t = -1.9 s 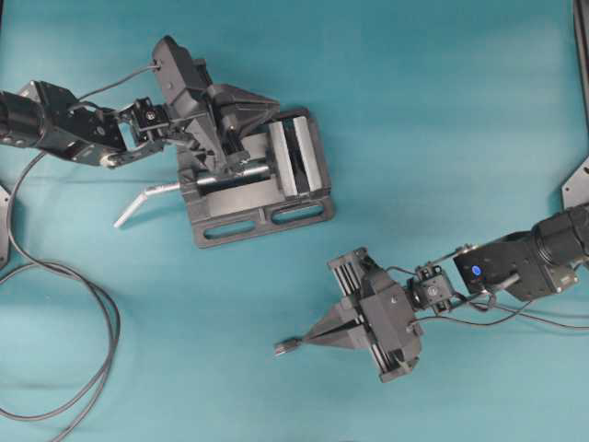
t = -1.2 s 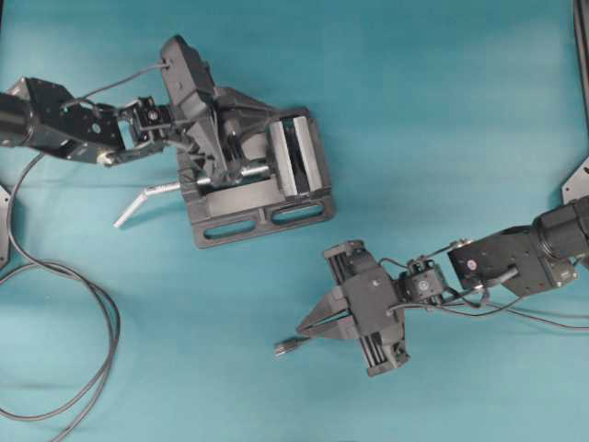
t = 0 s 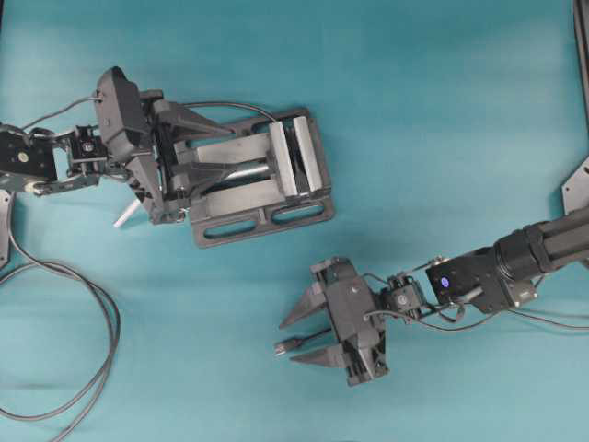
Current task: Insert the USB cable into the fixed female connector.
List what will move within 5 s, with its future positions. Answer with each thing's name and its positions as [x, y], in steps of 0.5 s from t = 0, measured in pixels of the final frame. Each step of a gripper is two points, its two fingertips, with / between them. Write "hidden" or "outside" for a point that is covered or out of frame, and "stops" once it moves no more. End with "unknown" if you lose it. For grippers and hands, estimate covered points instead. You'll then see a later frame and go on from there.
black USB cable plug: [288, 345] [288, 345] [286, 339] [285, 334] [286, 340] [290, 351] [291, 307] [295, 273] [301, 253] [311, 238] [319, 230]
left gripper: [234, 133]/[239, 167] [233, 140]/[239, 175] [233, 140]/[239, 175] [233, 140]/[239, 175] [233, 140]/[239, 175] [230, 141]/[237, 175] [228, 143]/[235, 177] [225, 145]/[232, 179] [219, 146]/[226, 179] [211, 145]/[219, 178] [208, 146]/[214, 179]
right gripper: [279, 327]/[290, 359] [281, 323]/[289, 354] [283, 323]/[288, 344] [284, 327]/[288, 340] [286, 334]/[289, 346] [288, 344]/[292, 355] [292, 302]/[293, 313] [298, 268]/[296, 279] [305, 249]/[300, 259] [316, 235]/[309, 243] [324, 227]/[315, 235]

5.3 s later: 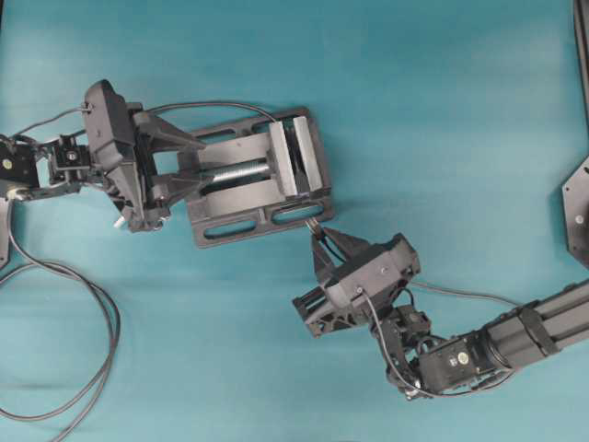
black USB cable plug: [317, 229] [314, 228] [317, 219] [315, 213] [312, 210] [310, 205] [309, 202] [306, 199] [306, 197] stops
left gripper: [207, 146]/[214, 179] [203, 147]/[211, 179] [199, 149]/[206, 181] [199, 149]/[206, 181] [198, 150]/[205, 182] [196, 150]/[203, 182] [194, 150]/[200, 182] [190, 151]/[197, 183] [188, 151]/[194, 184] stops
right gripper: [322, 227]/[312, 235] [320, 226]/[310, 233] [324, 219]/[312, 225] [321, 214]/[309, 220] [318, 210]/[307, 215] [317, 205]/[306, 210] [316, 202]/[305, 207] [313, 199]/[302, 203] [312, 197]/[301, 201] [312, 195]/[301, 199] [311, 191]/[300, 196]

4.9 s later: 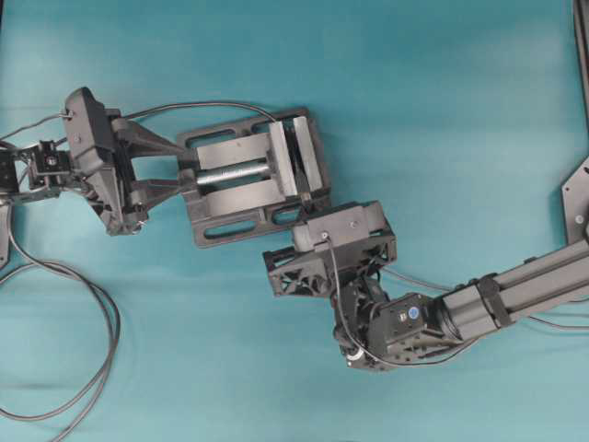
right gripper: [311, 192]/[300, 197] [309, 187]/[298, 191] [309, 186]/[298, 190] [307, 181]/[296, 185] [307, 181]/[296, 185] [307, 181]/[296, 185] [308, 181]/[289, 187] [308, 181]/[284, 189] stops

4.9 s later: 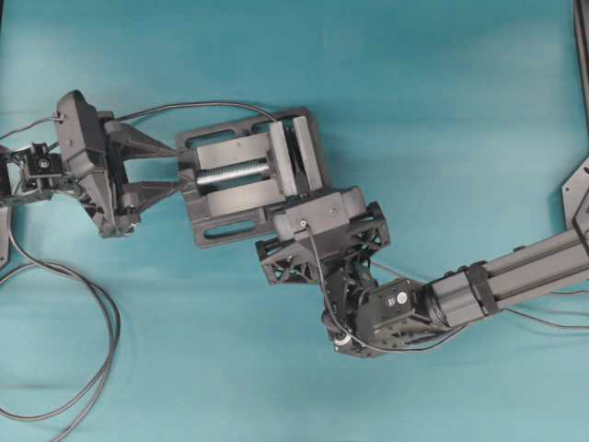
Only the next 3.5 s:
left gripper: [179, 153]/[183, 187] [179, 153]/[183, 187] [179, 153]/[183, 187] [179, 154]/[183, 187] [180, 154]/[184, 186] [181, 156]/[184, 187] [184, 162]/[186, 195] [186, 167]/[188, 202]
right gripper: [308, 181]/[283, 189] [310, 200]/[286, 210] [311, 225]/[289, 234] [338, 214]/[319, 227] [364, 202]/[349, 221] [392, 186]/[379, 212] [426, 155]/[409, 195] [453, 129]/[433, 180]

